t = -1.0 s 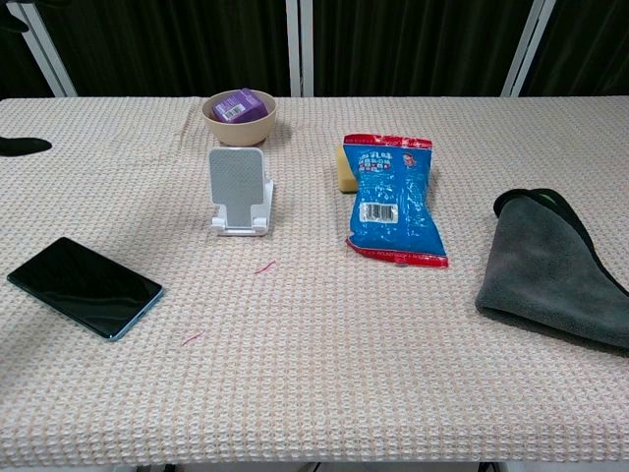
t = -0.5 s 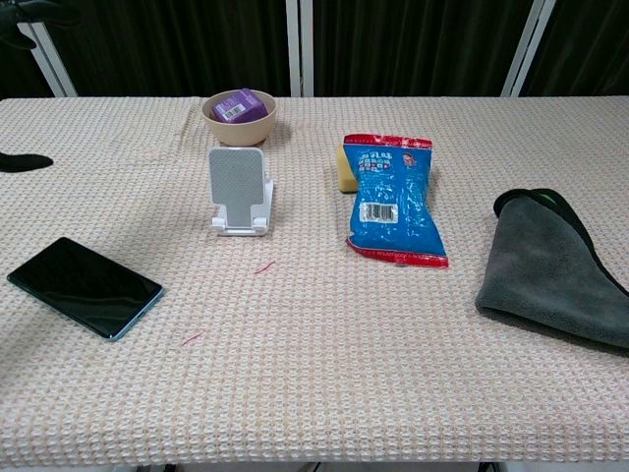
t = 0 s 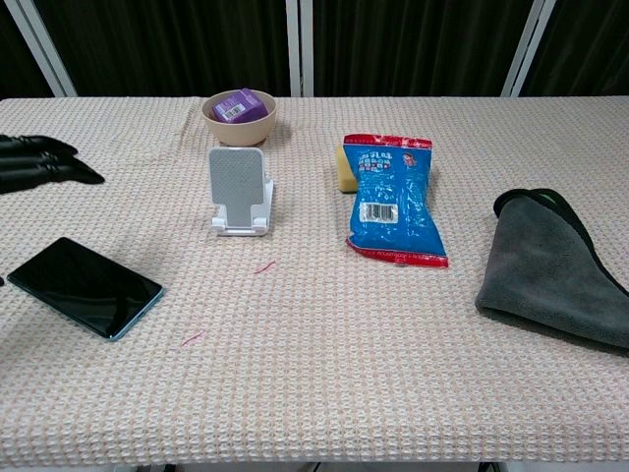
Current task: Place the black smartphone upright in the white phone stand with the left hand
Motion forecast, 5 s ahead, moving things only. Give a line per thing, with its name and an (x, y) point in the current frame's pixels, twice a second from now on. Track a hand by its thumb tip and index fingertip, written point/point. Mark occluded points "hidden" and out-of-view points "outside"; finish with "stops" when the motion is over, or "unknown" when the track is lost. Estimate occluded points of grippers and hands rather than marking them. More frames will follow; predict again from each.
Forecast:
black smartphone: (85, 287) (85, 287) (85, 287) (84, 288) (81, 291) (89, 287) (91, 263) (84, 211) (115, 119) (203, 103) (251, 106)
left robot hand: (3, 282)/(104, 181) (41, 320)/(154, 248) (38, 315)/(138, 251) (37, 305)/(121, 256) (33, 306)/(109, 261) (42, 301)/(116, 252) (45, 281)/(116, 229) (39, 237)/(106, 178) (57, 128)/(131, 83) (157, 93)/(238, 88) (211, 101)/(292, 117)

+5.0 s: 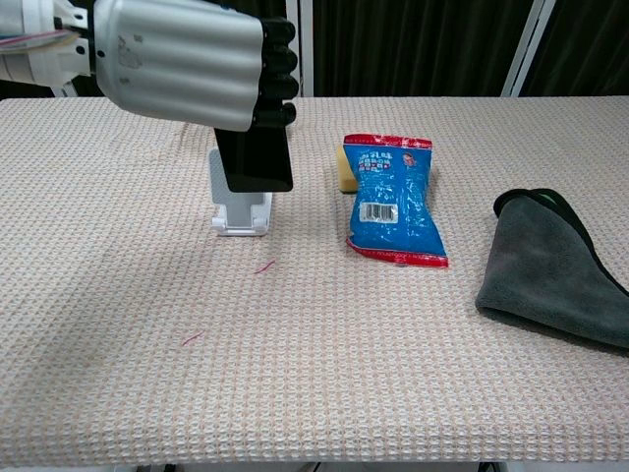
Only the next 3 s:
black smartphone: (251, 106) (239, 138) (242, 153) (236, 156) (230, 152) stops
left robot hand: (211, 101)/(292, 117) (204, 128)/(278, 148) (207, 144)/(281, 163) (202, 146)/(279, 165) (194, 140)/(287, 161) (174, 115)/(279, 139) (113, 64)/(232, 72)

